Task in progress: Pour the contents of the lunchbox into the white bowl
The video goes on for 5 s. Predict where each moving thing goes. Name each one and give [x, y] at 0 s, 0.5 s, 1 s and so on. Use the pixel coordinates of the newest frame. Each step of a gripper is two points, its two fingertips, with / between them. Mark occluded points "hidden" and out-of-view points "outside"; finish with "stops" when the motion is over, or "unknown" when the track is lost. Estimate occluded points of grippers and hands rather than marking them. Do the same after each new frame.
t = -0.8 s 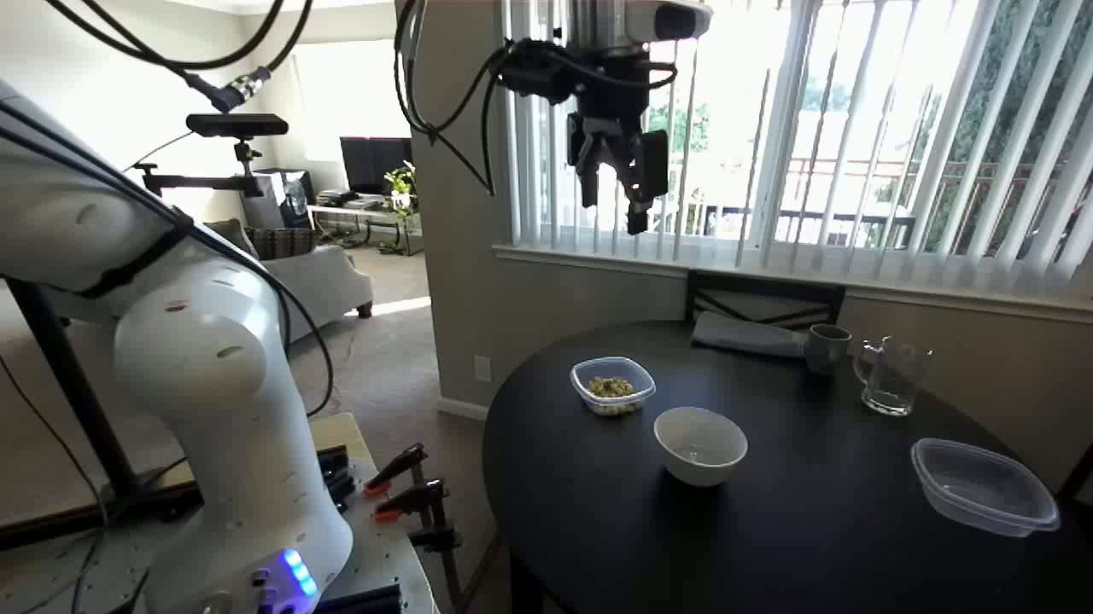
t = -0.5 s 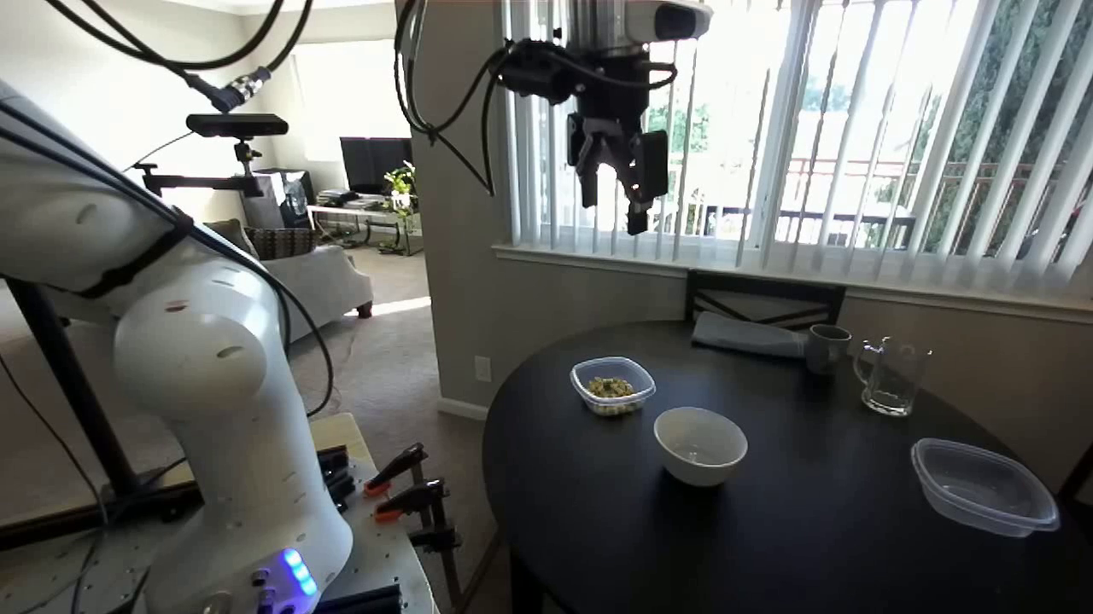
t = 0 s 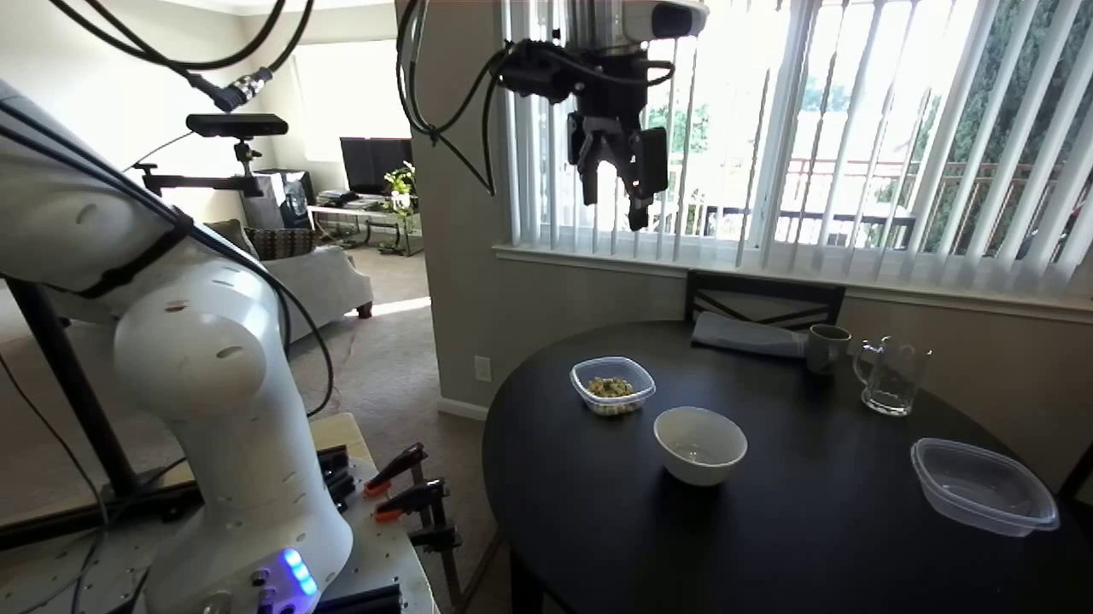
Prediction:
gripper: [637, 228]/[595, 206] [618, 219]/[589, 206] [632, 293]/[615, 273] [645, 294]/[630, 273] [654, 309]/[638, 287] [664, 371]/[647, 349] [655, 405]/[636, 385] [645, 415]/[625, 398] [639, 415]/[629, 406] [637, 406]/[636, 405] [640, 385]/[639, 384]

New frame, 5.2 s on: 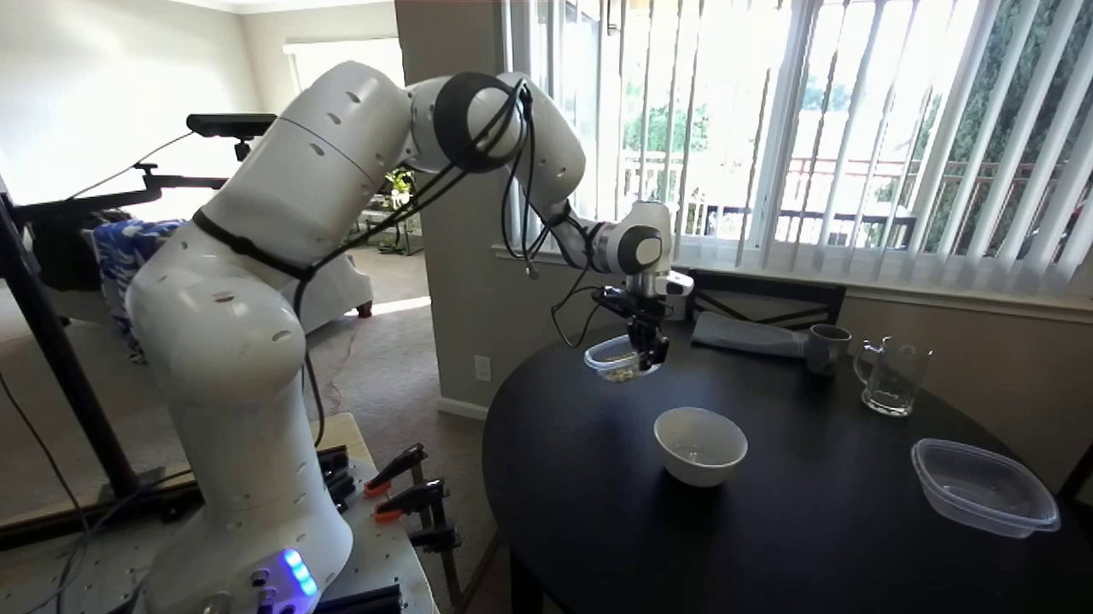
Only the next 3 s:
clear plastic lunchbox: [623, 358] [654, 339] [686, 341] [695, 358] [693, 367] stops
yellowish food pieces: [623, 368] [649, 351] [681, 357] [691, 385] [690, 403] [693, 420] [690, 445]
gripper: [646, 372]/[645, 371] [673, 348]/[672, 347] [701, 349]/[700, 349] [702, 362]/[703, 362] [688, 363]/[689, 364] stops

